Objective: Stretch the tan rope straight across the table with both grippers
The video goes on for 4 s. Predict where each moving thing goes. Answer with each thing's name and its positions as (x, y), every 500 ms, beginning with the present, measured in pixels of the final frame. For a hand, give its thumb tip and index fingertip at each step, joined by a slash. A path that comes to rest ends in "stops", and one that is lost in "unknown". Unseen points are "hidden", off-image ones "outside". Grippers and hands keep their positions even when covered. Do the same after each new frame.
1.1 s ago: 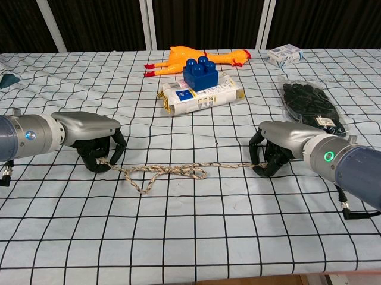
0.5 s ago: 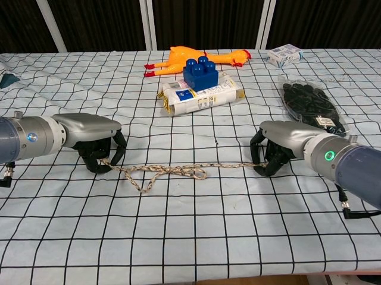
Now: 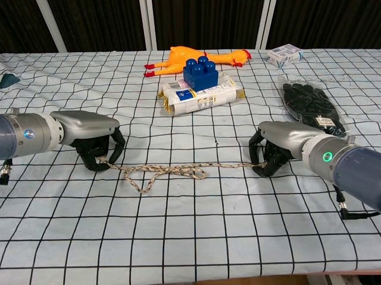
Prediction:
tan braided rope: (174, 171) (171, 159) (180, 97) (198, 100) (208, 117) (215, 118) (219, 139) stops
left robot hand: (107, 167)/(111, 162) (101, 153)/(105, 148) (71, 90)/(75, 84) (41, 77)/(43, 72) (32, 95)/(35, 90) (33, 116)/(43, 103) (36, 126)/(63, 93) outside outside
right robot hand: (254, 169)/(255, 164) (258, 160)/(259, 156) (307, 99)/(306, 93) (361, 74)/(362, 69) outside outside outside outside outside

